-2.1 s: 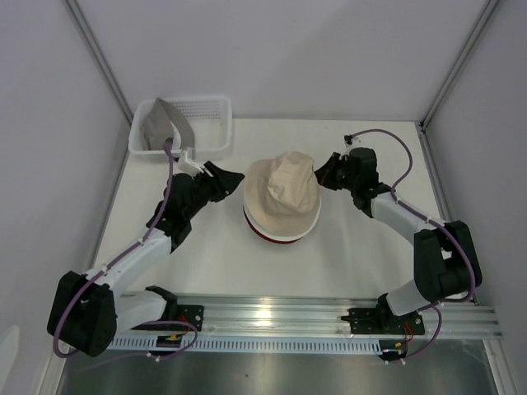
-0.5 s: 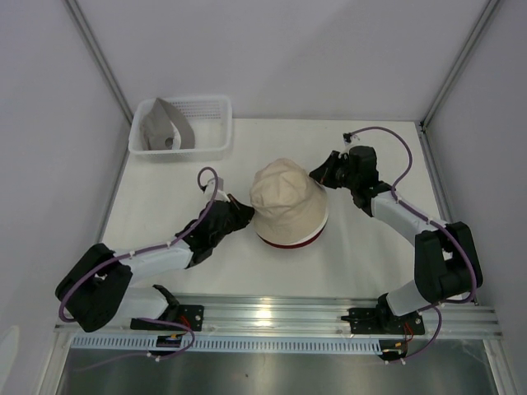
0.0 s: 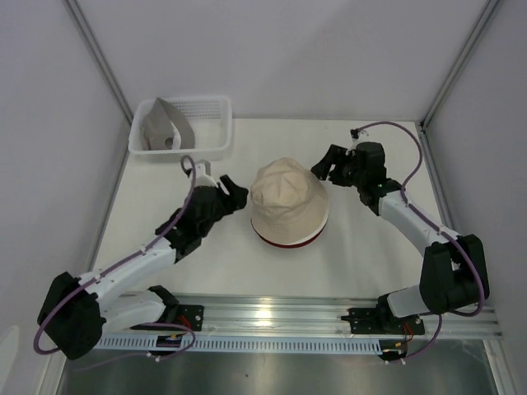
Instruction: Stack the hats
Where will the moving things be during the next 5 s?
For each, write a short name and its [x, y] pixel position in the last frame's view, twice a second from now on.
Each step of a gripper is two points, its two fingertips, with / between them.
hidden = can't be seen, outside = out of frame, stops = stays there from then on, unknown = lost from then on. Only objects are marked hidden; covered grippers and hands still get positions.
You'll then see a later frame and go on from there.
grey bucket hat: [167, 127] [167, 127] [167, 127] [173, 125] [183, 123] [214, 124] [243, 128] [249, 138] [246, 150] [243, 162] [257, 176]
robot's left gripper: [228, 195]/[245, 190] [159, 123]/[184, 108] [160, 137]/[183, 133] [160, 146]/[166, 146] [166, 129]/[166, 129] [228, 94]/[228, 94] [237, 93]/[237, 93] [242, 105]/[242, 105] [242, 131]/[242, 131] [245, 164]/[245, 164] [277, 204]/[277, 204]
robot's right gripper: [313, 169]/[330, 172] [342, 137]/[368, 142] [336, 143]/[360, 150] [332, 138]/[356, 144] [323, 122]/[344, 128] [286, 95]/[300, 105] [278, 104]/[287, 123] [271, 112]/[273, 138] [274, 91]/[273, 117] [255, 120]/[255, 120] [291, 149]/[291, 149]

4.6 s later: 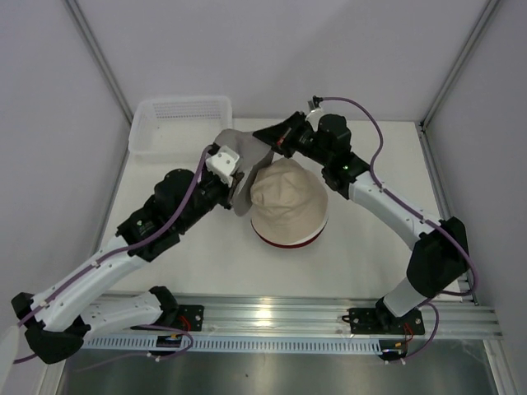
grey bucket hat: [244, 170] [261, 177] [278, 185] [294, 192] [296, 194] [297, 196] [298, 196] [298, 196] [298, 194] [298, 196] [297, 201]
robot's left gripper: [244, 173]/[244, 173] [285, 212]/[285, 212] [293, 232]/[293, 232] [286, 218]/[298, 240] [246, 192]/[273, 211] [229, 216]/[241, 203] [253, 209]/[257, 196] [256, 212]/[260, 200] [255, 201]/[255, 201] [257, 202]/[257, 202] [259, 213]/[259, 213]
robot's right gripper: [256, 132]/[256, 132] [302, 159]/[302, 159] [324, 189]/[326, 191] [332, 191]/[333, 191] [333, 190]/[333, 190] [336, 194]/[336, 194] [340, 192]/[340, 192] [339, 193]/[339, 193] [336, 194]/[336, 194] [337, 194]/[337, 194] [332, 206]/[332, 206]

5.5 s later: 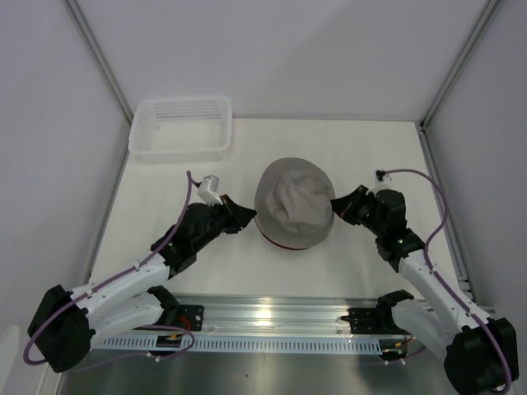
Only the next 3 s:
grey bucket hat: [294, 203] [290, 196] [288, 193] [289, 194] [288, 200] stops
robot's left gripper: [252, 211]/[254, 211] [232, 174]/[243, 169] [251, 168]/[256, 164] [255, 179]/[255, 179] [254, 194]/[254, 194] [253, 200]/[253, 200] [207, 187]/[231, 180]
robot's right gripper: [330, 202]/[330, 202] [320, 184]/[320, 184] [317, 179]/[317, 179] [317, 180]/[317, 180] [315, 180]/[315, 180] [314, 180]/[315, 180] [346, 149]/[373, 157]

